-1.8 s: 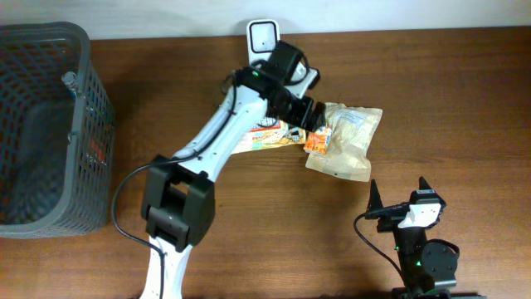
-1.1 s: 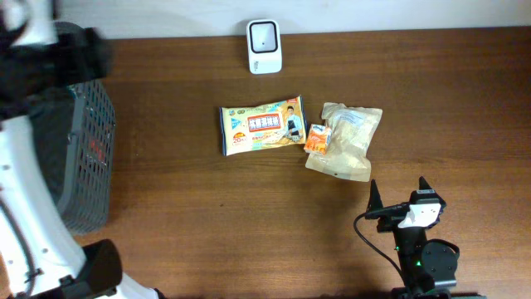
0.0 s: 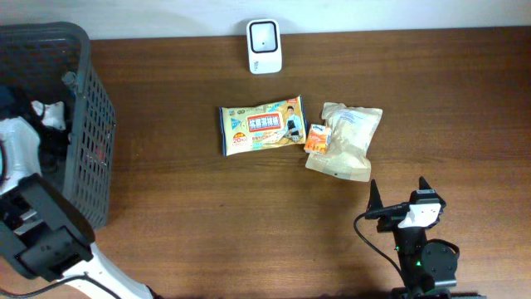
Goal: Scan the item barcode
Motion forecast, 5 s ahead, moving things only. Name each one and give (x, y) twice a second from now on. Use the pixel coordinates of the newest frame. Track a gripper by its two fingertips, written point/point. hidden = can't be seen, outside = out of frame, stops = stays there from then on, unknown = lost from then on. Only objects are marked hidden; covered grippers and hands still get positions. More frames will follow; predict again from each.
red and black packet: (93, 151) (93, 154) hidden hidden hidden (60, 173) (60, 173) (55, 166) (54, 142) (68, 125) (73, 133)
robot's left gripper: (68, 156)/(98, 145) (80, 147)/(104, 142) (67, 159)/(87, 155) (58, 169)/(74, 165) (50, 161)/(69, 155) (43, 175)/(67, 164) (62, 170)/(76, 164) (58, 160)/(65, 156) (39, 134)/(45, 131) (22, 77)/(22, 77) (9, 112)/(42, 96)

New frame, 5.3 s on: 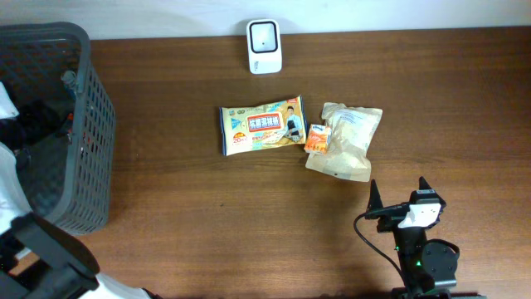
red and black packet: (73, 133) (73, 136) (68, 140) (63, 145) (58, 151) (24, 97) (101, 97) (219, 109) (272, 123) (278, 136) (282, 144)
robot's left gripper: (26, 134)/(57, 115) (58, 143)/(85, 126) (62, 142)/(84, 130) (59, 141)/(66, 137) (53, 151)/(60, 147) (13, 91)/(20, 87) (73, 78)/(80, 79) (240, 83)/(243, 84) (300, 113)/(301, 114) (282, 116)/(303, 123) (235, 79)/(274, 86)

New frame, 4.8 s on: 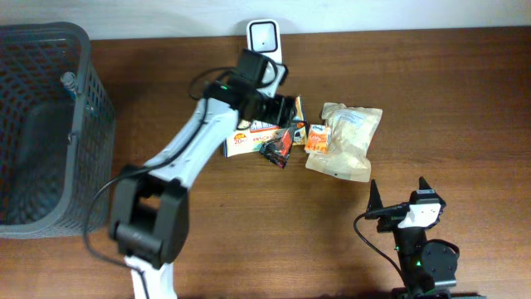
robot's left gripper: (265, 104)/(295, 111) (159, 110)/(208, 111) (24, 183)/(82, 150) (23, 179)/(73, 141) (24, 179)/(54, 133) (44, 192)/(68, 145) (43, 191)/(68, 145) (19, 170)/(41, 124) outside/(23, 105) (33, 99)/(64, 69) (41, 92)/(70, 67)

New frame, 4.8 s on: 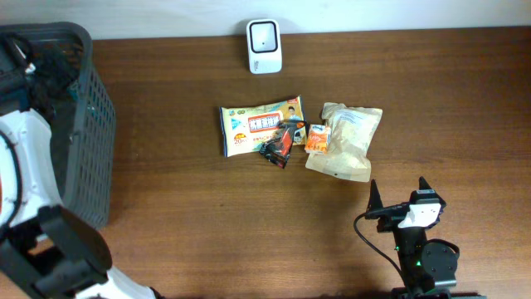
teal mouthwash bottle: (84, 101) (84, 101) (84, 101) (84, 101) (84, 102) (83, 103) (100, 106) (129, 111) (159, 116) (194, 129) (196, 132)
robot's left gripper: (33, 92)/(65, 66) (44, 88)/(71, 66) (46, 91)/(72, 70) (58, 89)/(78, 74) (63, 86)/(78, 78) (65, 85)/(75, 79) (25, 62)/(37, 55) outside/(4, 62) (89, 84)/(99, 81) (186, 91)/(196, 89) (186, 100)/(197, 99)

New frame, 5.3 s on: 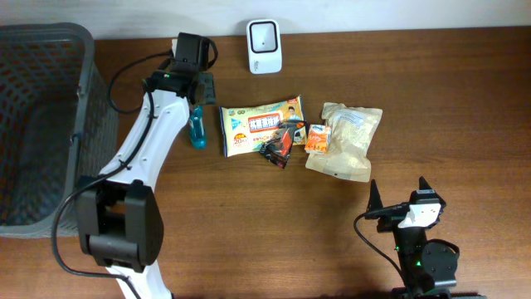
teal mouthwash bottle: (195, 119) (189, 108) (197, 114) (193, 110) (173, 100) (173, 100) (173, 100) (173, 100) (173, 100) (176, 101) (184, 101)
robot's left gripper: (186, 88)/(196, 87) (177, 79)/(187, 77) (185, 89)/(197, 86) (180, 90)/(196, 87) (165, 89)/(190, 83) (154, 85)/(183, 78) (181, 91)/(181, 91) (175, 96)/(175, 96) (162, 104)/(162, 104) (170, 106)/(170, 106) (207, 107)/(207, 107)

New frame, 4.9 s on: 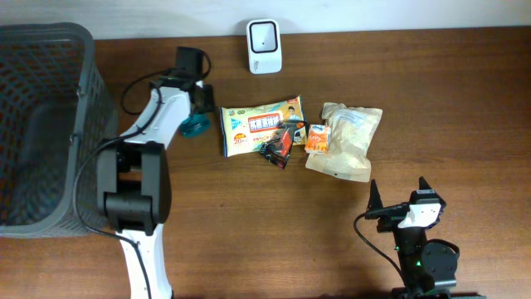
teal mouthwash bottle: (184, 101) (181, 101) (180, 101) (180, 100) (182, 95) (183, 91) (187, 80) (185, 77) (169, 93) (149, 119) (161, 111)
robot's left gripper: (199, 103)/(199, 103) (196, 96)/(201, 95) (165, 104)/(191, 95) (169, 114)/(198, 101) (180, 95)/(189, 91) (182, 97)/(189, 94) (180, 91)/(186, 88) (181, 63)/(189, 61) (167, 94)/(175, 92) (136, 122)/(146, 119) (153, 120)/(160, 117)

